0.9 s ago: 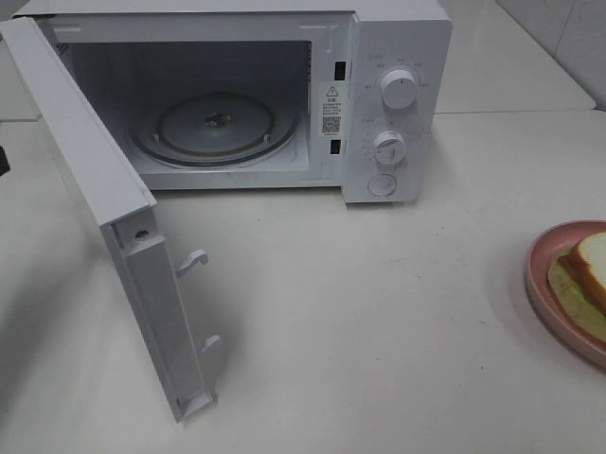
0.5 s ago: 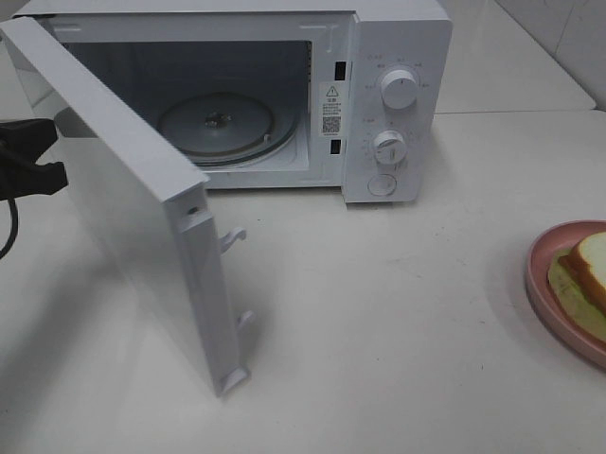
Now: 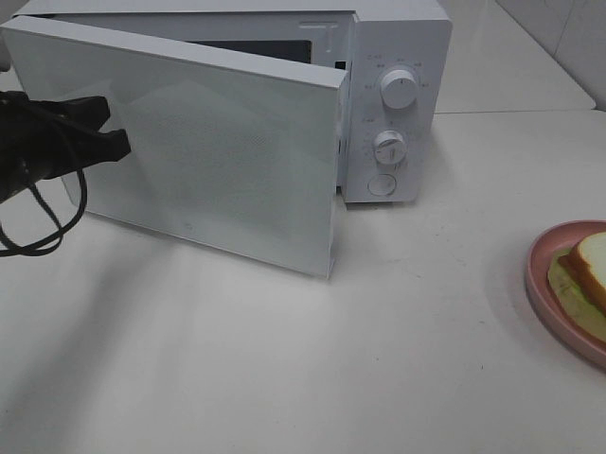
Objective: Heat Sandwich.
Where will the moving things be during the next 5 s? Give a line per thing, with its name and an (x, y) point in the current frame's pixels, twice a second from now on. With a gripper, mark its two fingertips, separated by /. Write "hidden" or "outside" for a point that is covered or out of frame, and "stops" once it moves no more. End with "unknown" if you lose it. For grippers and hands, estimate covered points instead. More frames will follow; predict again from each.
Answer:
white microwave door: (182, 148) (193, 122) (193, 120) stops
black robot gripper: (128, 144)/(106, 110) (202, 133)/(168, 100) (269, 129)/(233, 97) (296, 119)/(259, 93) (297, 142)/(272, 121) (262, 212)/(266, 197) (227, 282)/(260, 272) (107, 287)/(144, 288) (11, 265)/(45, 266) outside outside

